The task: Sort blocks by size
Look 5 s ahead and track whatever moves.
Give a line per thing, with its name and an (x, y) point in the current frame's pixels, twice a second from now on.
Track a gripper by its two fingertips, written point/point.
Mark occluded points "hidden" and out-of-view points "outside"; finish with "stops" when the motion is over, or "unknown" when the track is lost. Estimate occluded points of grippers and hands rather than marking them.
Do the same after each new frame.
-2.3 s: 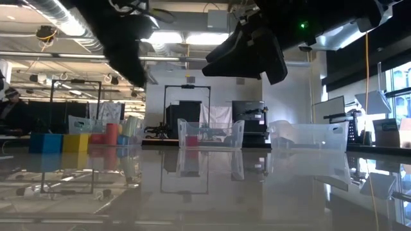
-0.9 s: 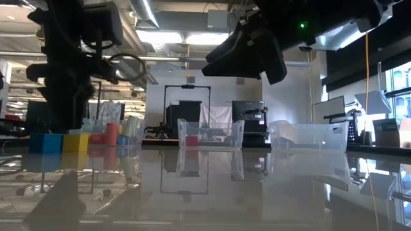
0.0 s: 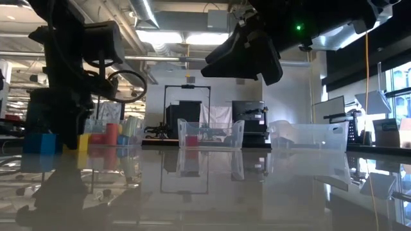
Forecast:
yellow cube: (76, 142) (89, 137) (156, 101) (175, 90) (189, 105) (195, 113) (203, 136) (205, 141) stops
robot's left gripper: (80, 147)/(75, 149) (95, 140)/(93, 141) (160, 106)/(163, 104) (176, 93)/(181, 92) (189, 106)/(195, 106) (194, 114)/(200, 114) (192, 118)/(198, 117) (191, 94)/(196, 93) (157, 60)/(158, 56) (156, 59)/(157, 54) (111, 83)/(117, 76)

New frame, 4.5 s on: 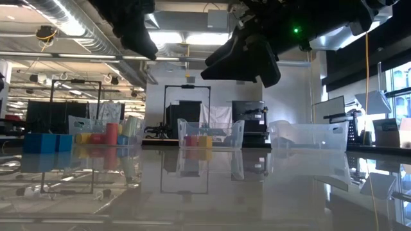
blue cube: (60, 142) (60, 142) (60, 142) (60, 142) (60, 142) (60, 142) (100, 122) (131, 117) (162, 112) (193, 107) (194, 129)
robot's left gripper: (156, 59)/(157, 54) (111, 83)/(117, 76) (63, 107)/(74, 106) (56, 135)/(70, 134) (55, 148)/(70, 146) (56, 150)/(65, 149) (104, 129)/(110, 125) (154, 99)/(159, 93) (172, 107)/(178, 102) (194, 110)/(200, 107) (194, 111)/(201, 108)

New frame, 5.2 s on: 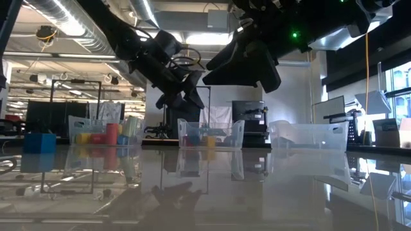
robot's left gripper: (193, 113)/(202, 108) (186, 95)/(194, 91) (157, 71)/(156, 62) (103, 64)/(93, 45) (17, 62)/(1, 34) outside outside outside outside outside (35, 126)/(21, 124)

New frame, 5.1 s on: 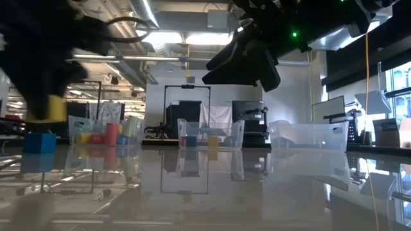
yellow cube: (47, 109) (122, 103) (183, 99) (192, 106) (186, 134) (184, 141) stops
robot's left gripper: (60, 122)/(49, 121) (151, 112)/(150, 112) (192, 104)/(196, 104) (197, 108)/(202, 109) (191, 111)/(200, 111) (195, 88)/(202, 87) (160, 63)/(160, 58) (100, 66)/(91, 55) (27, 58)/(6, 35) outside outside

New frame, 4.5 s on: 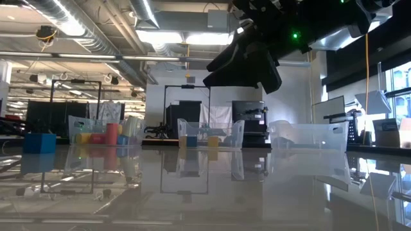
red cube: hidden hidden hidden hidden hidden hidden hidden (102, 55) (153, 68) (171, 83) (188, 98)
robot's left gripper: outside outside outside outside outside outside (13, 68)/outside (117, 66)/(111, 63) (160, 76)/(161, 75) (172, 90)/(177, 89) (188, 103)/(193, 103)

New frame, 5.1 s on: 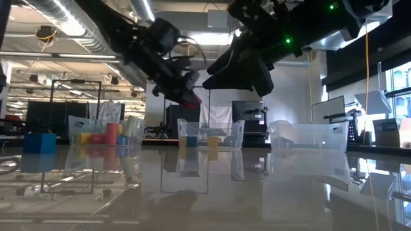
red cube: (192, 101) (193, 107) (192, 124) (191, 131) stops
robot's left gripper: (191, 105)/(197, 105) (192, 113)/(198, 113) (191, 111)/(200, 112) (187, 81)/(194, 80) (147, 55)/(148, 49) (96, 60)/(93, 52) (53, 50)/(42, 33) outside outside outside outside

